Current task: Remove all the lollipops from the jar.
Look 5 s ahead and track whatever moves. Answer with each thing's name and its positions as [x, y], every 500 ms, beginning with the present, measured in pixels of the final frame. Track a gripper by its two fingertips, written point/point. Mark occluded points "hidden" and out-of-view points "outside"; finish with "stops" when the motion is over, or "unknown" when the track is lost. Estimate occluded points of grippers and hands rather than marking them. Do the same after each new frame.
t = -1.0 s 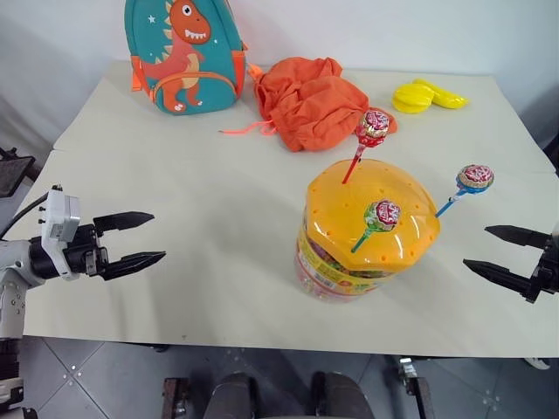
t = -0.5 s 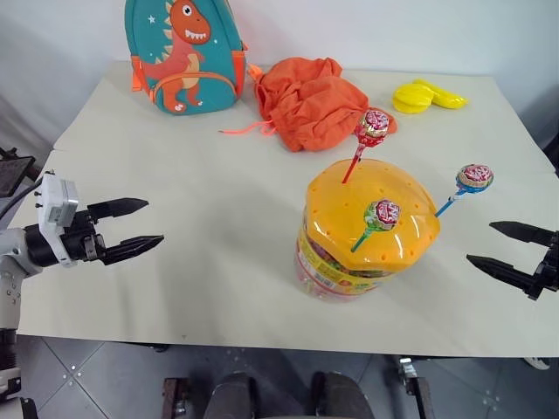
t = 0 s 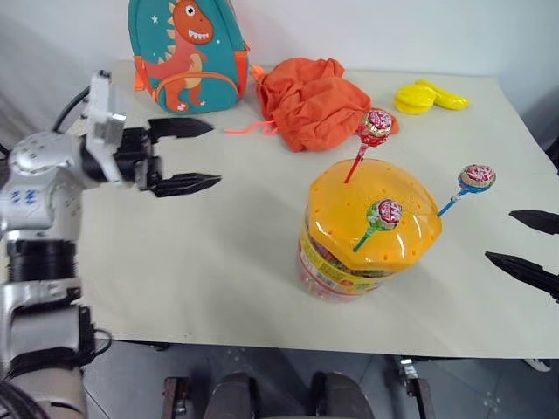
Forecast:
red lollipop: [370, 137] [376, 137] [381, 136] [388, 129] [354, 23] [203, 176] [172, 219] [171, 220] [174, 219] hidden [176, 219]
green lollipop: [381, 220] [386, 217] [390, 216] [387, 216] [382, 216] [388, 216] [385, 215] [383, 213] [388, 213] [388, 212] [389, 206]
blue lollipop: [473, 184] [477, 184] [480, 184] [485, 182] [473, 183] [479, 185] [477, 184] [477, 184] [481, 185] stops
left gripper: [214, 127]/[222, 178] [304, 133]/[300, 181] [375, 158]/[362, 196] [390, 152]/[388, 160] [354, 54]/[353, 61] [201, 188]/[202, 191] [167, 228]/[175, 238] [176, 191]/[194, 214] [229, 127]/[242, 162] [321, 150]/[305, 206] [383, 173]/[353, 231]
right gripper: [509, 213]/[485, 253] [510, 220]/[487, 269] [507, 230]/[486, 289] [510, 225]/[483, 282] [510, 211]/[486, 271] [503, 210]/[487, 270] [496, 208]/[482, 267] [507, 204]/[494, 262] [520, 205]/[507, 267] [508, 226]/[498, 299] [497, 242]/[491, 325]

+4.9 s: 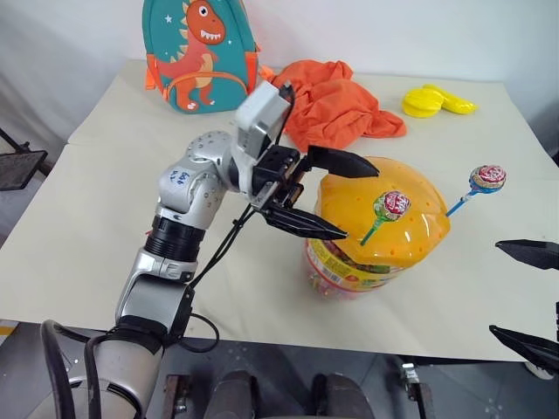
green lollipop: [388, 211] [395, 184] [403, 157] [323, 115] [248, 187] [242, 252] [241, 283] [240, 289] [239, 289] stops
blue lollipop: [481, 185] [490, 195] [499, 204] [502, 207] [502, 206] [501, 206] [499, 205] [499, 205] [512, 186] [528, 162] [540, 162]
candy jar with yellow lid: [374, 228] [379, 231] [384, 233] [385, 234] [385, 234] [385, 234] [384, 234] [383, 234] [387, 233] stops
left gripper: [380, 173]/[348, 235] [395, 175]/[375, 213] [409, 178]/[402, 192] [324, 135]/[323, 140] [248, 197]/[249, 201] [224, 241]/[229, 248] [218, 186]/[231, 210] [243, 156]/[238, 200] [253, 153]/[243, 202] [259, 155]/[248, 203] [258, 155]/[248, 206]
right gripper: [495, 244]/[489, 327] [506, 235]/[496, 315] [516, 225]/[503, 304] [530, 230]/[518, 298] [545, 229]/[532, 283] [555, 224]/[540, 273] [554, 216]/[535, 266] [520, 198]/[488, 247] [499, 187]/[478, 216] [485, 178]/[480, 183] [514, 170]/[509, 174]

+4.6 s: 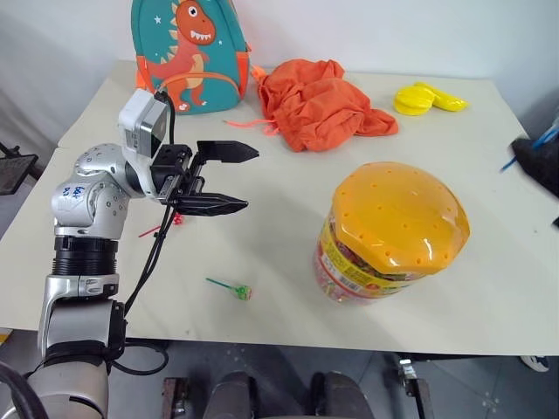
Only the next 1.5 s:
blue lollipop: [552, 134] [537, 168] [522, 202] [502, 230]
right gripper: [515, 140]/[511, 144] [513, 177]/[509, 182] [511, 215]/[507, 220] [512, 244]/[497, 249]

